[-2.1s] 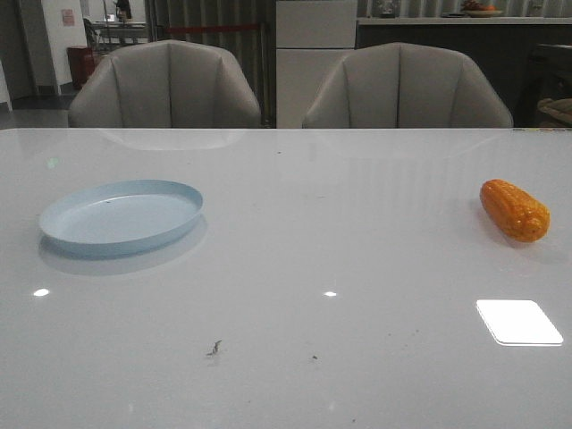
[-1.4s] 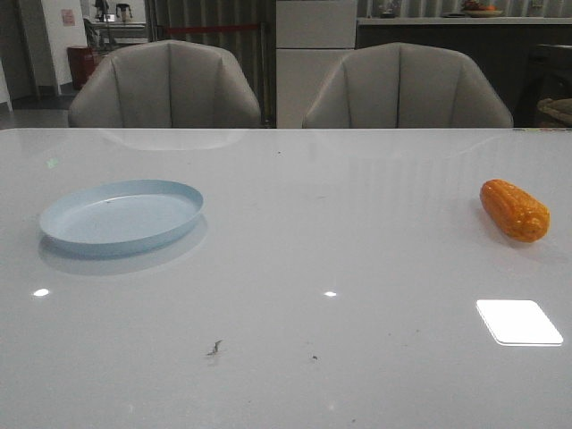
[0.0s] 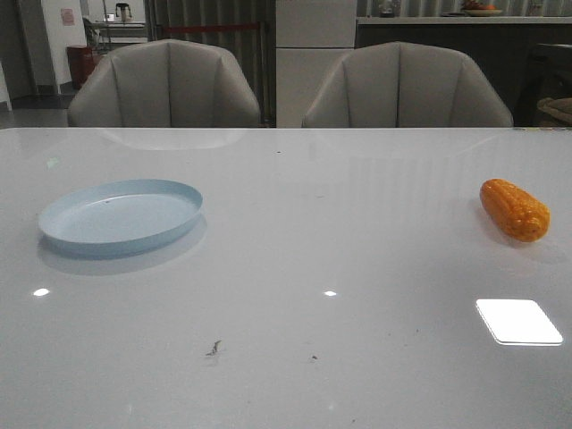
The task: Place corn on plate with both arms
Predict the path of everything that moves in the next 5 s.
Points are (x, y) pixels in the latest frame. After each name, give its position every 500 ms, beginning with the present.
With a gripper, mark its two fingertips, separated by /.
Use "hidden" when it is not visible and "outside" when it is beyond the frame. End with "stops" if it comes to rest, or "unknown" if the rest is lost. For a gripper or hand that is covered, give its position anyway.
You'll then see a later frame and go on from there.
light blue plate: (121, 216) (121, 216) (121, 216) (121, 216) (145, 167) (221, 96) (287, 155) (293, 213) stops
robot's left gripper: outside outside outside/(20, 47) (37, 201)/(73, 196) (58, 218)/(69, 216) (158, 94)/(165, 89) (229, 169)/(238, 165) (220, 197)/(248, 185) (171, 105)/(198, 95) outside outside
robot's right gripper: outside outside outside outside outside outside outside outside outside outside (479, 117)/(530, 121)

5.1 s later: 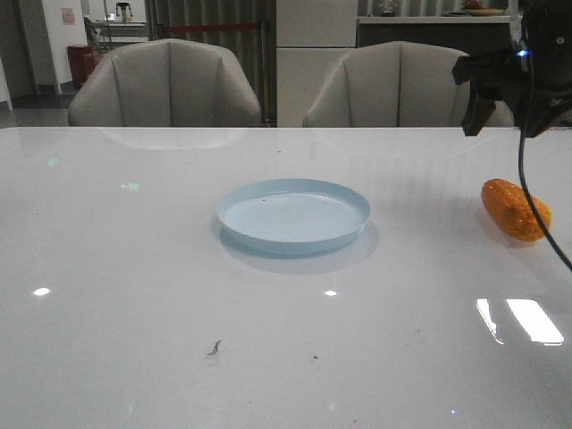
orange corn cob: (515, 210) (515, 210) (513, 206) (430, 167) (315, 115) (310, 198) (312, 206) stops
robot's right gripper: (474, 134)/(523, 137) (490, 193)/(540, 195) (493, 220)/(535, 222) (434, 127)/(470, 126) (295, 116)/(330, 113) (289, 209)/(323, 203) (285, 210)/(322, 203) (314, 73)/(355, 70) outside outside outside

